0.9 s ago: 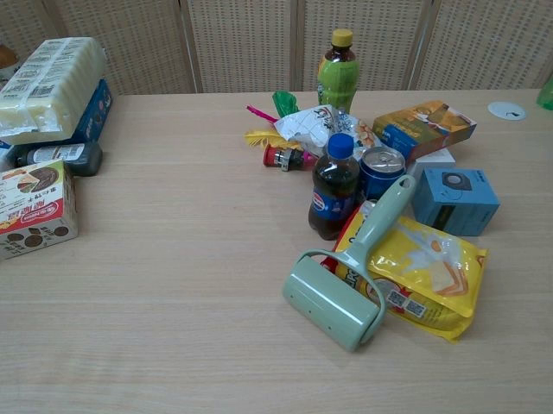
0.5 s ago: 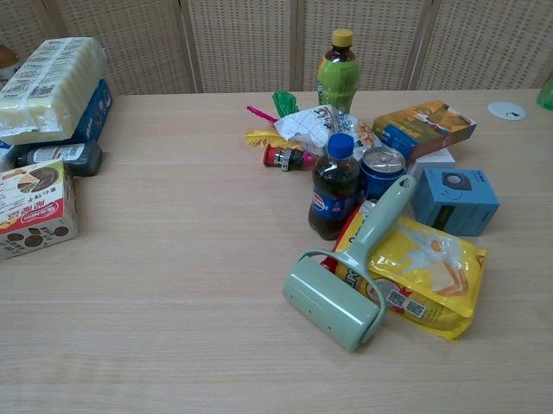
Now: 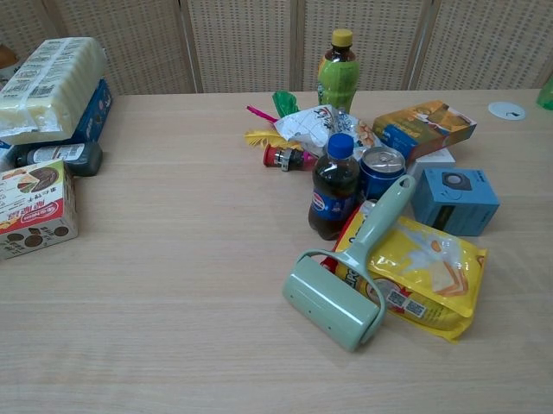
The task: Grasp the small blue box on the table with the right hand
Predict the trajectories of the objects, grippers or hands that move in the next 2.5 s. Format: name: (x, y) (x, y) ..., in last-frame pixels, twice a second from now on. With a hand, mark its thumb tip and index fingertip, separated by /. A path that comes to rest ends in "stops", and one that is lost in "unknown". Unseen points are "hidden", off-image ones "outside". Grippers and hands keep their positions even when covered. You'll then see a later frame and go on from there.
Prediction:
small blue box: (455, 201) (455, 201) (455, 201) (454, 199) (450, 192) (493, 159)
orange and blue carton: (423, 130) (423, 130) (423, 130) (420, 128) (421, 128) (435, 128)
right robot hand: outside (508, 211)/(468, 125) (471, 209)/(439, 135) (454, 212)/(429, 143) (452, 204)/(434, 147) (496, 171)/(481, 119)

